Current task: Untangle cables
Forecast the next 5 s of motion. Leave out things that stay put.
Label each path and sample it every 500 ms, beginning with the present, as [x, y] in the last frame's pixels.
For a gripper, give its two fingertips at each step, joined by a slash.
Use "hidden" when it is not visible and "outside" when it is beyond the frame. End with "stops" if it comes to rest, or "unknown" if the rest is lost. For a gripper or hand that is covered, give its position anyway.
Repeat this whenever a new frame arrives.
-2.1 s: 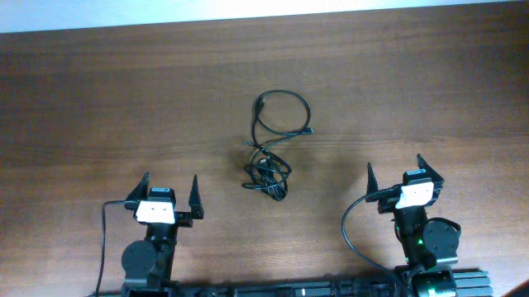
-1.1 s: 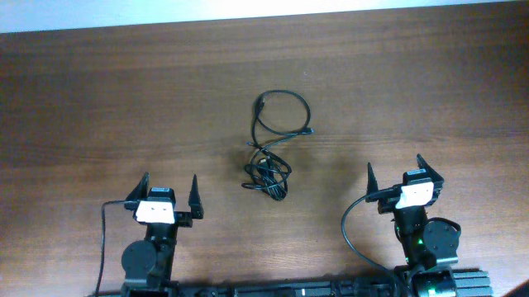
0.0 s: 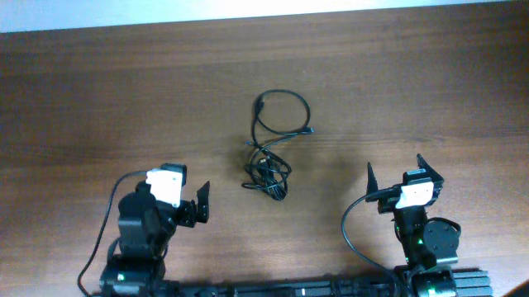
black cable: [267, 174] [268, 174] [269, 174] [273, 171] [268, 168] [257, 170] [256, 173] [250, 161] [242, 139] [236, 123] [238, 124]
black cable: [279, 125] [279, 125] [279, 125] [297, 128] [315, 134] [312, 134] [312, 134] [308, 128] [301, 119] [297, 112] [302, 111]
black cable: [269, 168] [271, 168] [272, 168] [278, 167] [275, 166] [265, 168] [265, 170] [260, 159] [253, 138] [249, 122] [251, 123]
robot's left gripper: [166, 178]/[207, 185] [212, 165]/[242, 162] [253, 174]/[271, 167] [268, 138]/[269, 138] [277, 147]/[277, 147] [252, 157]/[252, 157] [245, 159]/[247, 158] [216, 163]/[217, 163] [238, 157]/[256, 157] [225, 122]/[244, 124] [258, 101]/[258, 101]
robot's right gripper: [371, 164]/[416, 156] [371, 164]/[416, 156] [361, 177]/[400, 173] [327, 171]/[345, 166] [315, 151]/[315, 151] [267, 174]/[281, 168] [268, 180]/[274, 179] [312, 163]/[312, 163] [307, 154]/[323, 155] [294, 165]/[311, 165] [274, 154]/[287, 150]

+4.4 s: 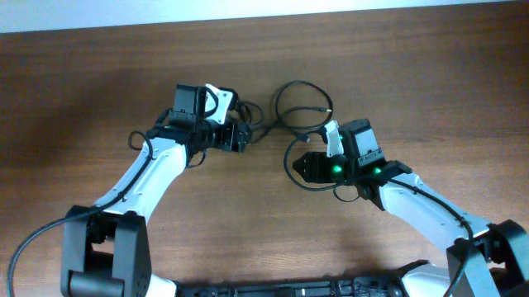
black cable: [236, 122] [237, 124] [239, 126] [239, 128] [235, 132] [225, 140] [238, 145] [275, 153] [252, 154] [246, 154] [246, 157]
black cable: [295, 112] [301, 111] [307, 110] [309, 110] [307, 111] [303, 113] [309, 115] [324, 120] stops
black cable: [248, 122] [251, 123] [254, 123] [254, 125] [251, 128] [248, 131] [262, 134] [288, 147] [279, 148] stops
robot's left gripper: [225, 127]/[251, 133] [239, 99]/[239, 99] [177, 127]/[199, 120] [197, 105]/[233, 102] [224, 147]/[247, 145] [201, 154]/[231, 152] [232, 145]/[232, 145] [267, 138]/[267, 138] [208, 123]/[217, 125] [242, 117]/[262, 123] [250, 135]/[261, 138]
robot's right gripper: [294, 165]/[311, 165] [276, 152]/[289, 148] [297, 166]/[317, 166] [299, 169]/[320, 169] [299, 170]/[320, 170] [300, 170]/[320, 171] [302, 172]/[319, 172] [294, 135]/[311, 130] [322, 149]/[339, 150] [303, 154]/[320, 154] [304, 156]/[321, 156]

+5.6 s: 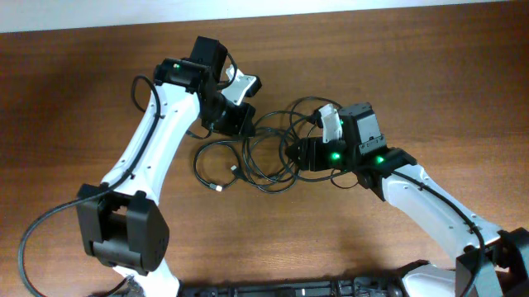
black cable: [246, 159] [255, 142] [261, 139] [260, 144] [294, 120] [293, 102] [252, 99] [273, 157] [384, 137] [505, 164] [484, 211]
black cable: [312, 129] [330, 117] [337, 112] [331, 117] [336, 115] [338, 110] [329, 109] [324, 115] stops
black cable: [275, 157] [293, 137] [299, 130] [293, 135] [307, 138] [306, 136] [285, 134] [272, 164] stops
robot's left gripper: [253, 132]/[253, 132] [248, 130]/[248, 130] [225, 115]/[231, 116] [208, 113]/[212, 113] [221, 116]/[229, 117] [273, 98]/[295, 111] [219, 23]/[219, 23] [257, 80]/[257, 80] [229, 73]/[261, 94] [201, 82]/[240, 98] [219, 124]/[251, 130]
robot's right gripper: [286, 151]/[303, 149] [351, 134]/[351, 134] [373, 95]/[386, 96] [316, 133]/[317, 133] [345, 41]/[345, 41] [371, 24]/[371, 23] [359, 64]/[379, 60] [288, 110]/[295, 85] [380, 59]/[381, 59] [518, 93]/outside [417, 106]/[459, 125]

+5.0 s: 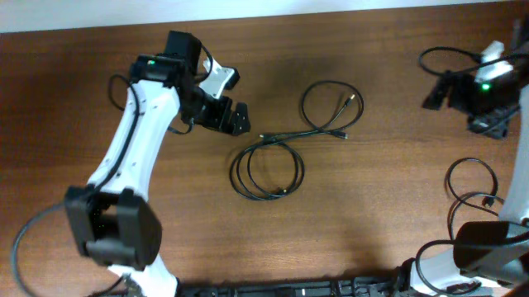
black cable: [324, 115] [324, 115] [315, 116] [279, 114] [258, 108] [356, 104] [467, 94] [449, 93] stops
black cable: [272, 164] [272, 164] [272, 166] [289, 177] [274, 177] [269, 176] [263, 175] stops
robot's left gripper: [216, 119]/[249, 126] [237, 161]/[250, 161] [238, 156]/[238, 156] [255, 93]/[255, 93] [242, 84]/[242, 84] [239, 88]/[247, 104] [206, 101]/[231, 104] [185, 141]/[219, 140] [198, 188]/[223, 187] [128, 195]/[156, 167] [129, 196]/[156, 167]
robot's right gripper: [426, 106]/[467, 127] [401, 105]/[446, 118] [404, 110]/[450, 123] [295, 149]/[317, 131] [271, 102]/[289, 79] [301, 94]/[301, 94] outside [422, 103]/[458, 128] [279, 186]/[313, 171] [224, 218]/[242, 192] [224, 210]/[238, 191]

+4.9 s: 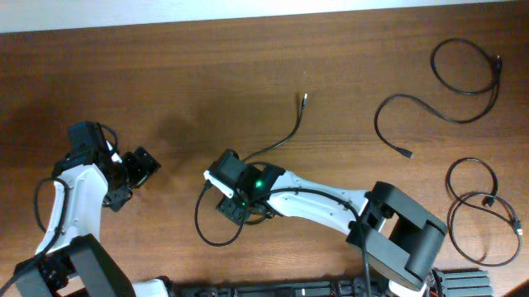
black cable: [263, 175] [262, 173] [299, 167] [400, 162] [464, 157] stops
robot's left gripper: [129, 196]/[156, 167] [129, 197]/[156, 168] [129, 197]/[156, 168] [129, 197]/[156, 168] [183, 154]/[220, 147] [152, 185]/[196, 177] [141, 184]/[188, 179] stops
robot's right gripper: [223, 211]/[238, 190] [231, 202]/[236, 196] [257, 129]/[258, 129] [450, 64]/[501, 77] [328, 112]/[367, 101] [352, 160]/[394, 155] [382, 170]/[433, 162] [406, 177]/[462, 173] [393, 160]/[444, 157] [377, 161]/[421, 158] [377, 161]/[421, 158]

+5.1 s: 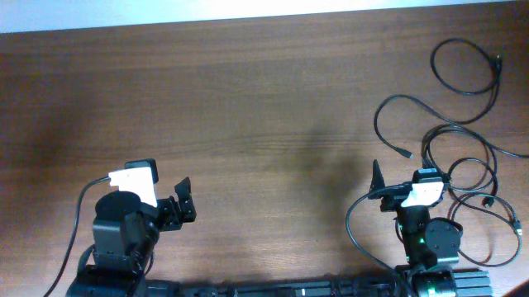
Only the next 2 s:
robot's left gripper: [142, 185]/[188, 180] [145, 174]/[190, 173] [156, 172]/[200, 179] stops

